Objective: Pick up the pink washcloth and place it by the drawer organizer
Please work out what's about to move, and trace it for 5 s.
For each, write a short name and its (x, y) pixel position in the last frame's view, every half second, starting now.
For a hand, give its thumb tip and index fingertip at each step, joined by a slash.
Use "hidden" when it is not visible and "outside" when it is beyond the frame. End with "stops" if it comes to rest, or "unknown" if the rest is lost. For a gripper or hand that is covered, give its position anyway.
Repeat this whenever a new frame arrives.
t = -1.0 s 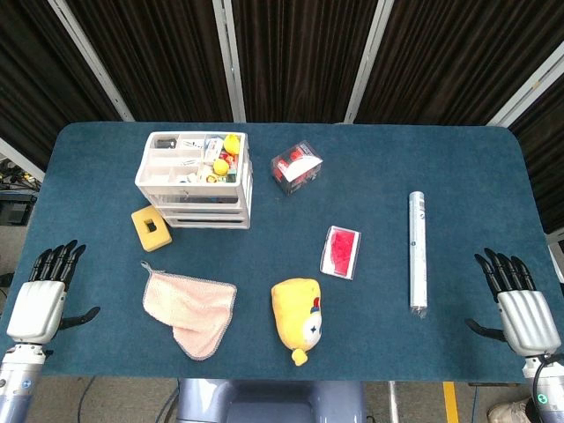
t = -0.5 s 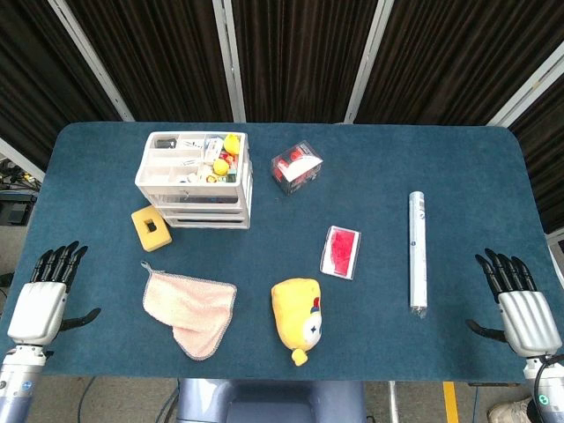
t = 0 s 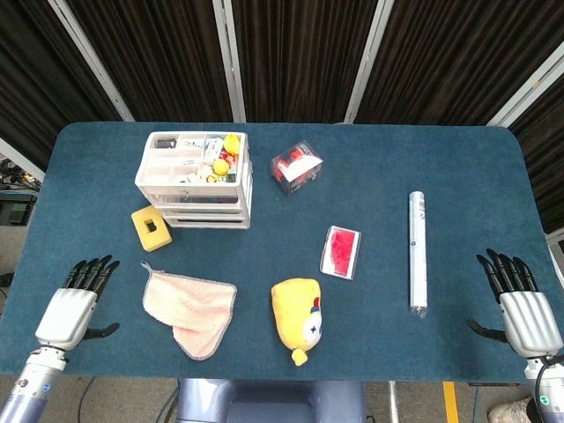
pink washcloth: (192, 309) (192, 309) (192, 309) (193, 312) (197, 283) (201, 259) (208, 252) (222, 250) (227, 244) stops
left robot hand: (119, 325)/(120, 262) (155, 335)/(167, 277) (179, 328)/(190, 282) (183, 317)/(189, 290) (196, 281)/(205, 268) (213, 266)/(220, 263) (223, 260)/(229, 256) (237, 258)/(244, 255) (243, 251)/(249, 248) (245, 249)/(251, 245) (245, 246)/(251, 242)

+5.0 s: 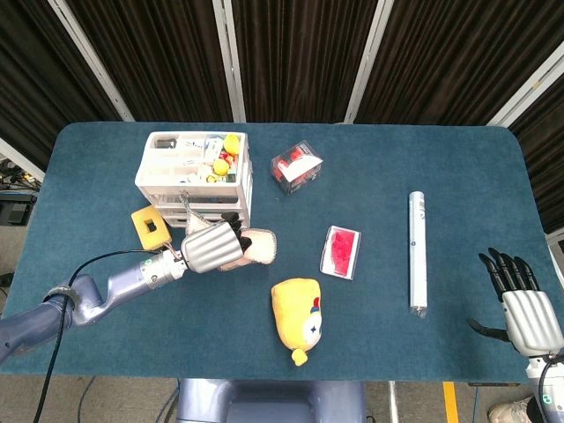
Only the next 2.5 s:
left robot hand: (245, 246)/(251, 242) (245, 246)/(252, 241) (242, 248)/(248, 243) (239, 246)/(253, 235) (229, 258)/(263, 230) (217, 273)/(254, 233)

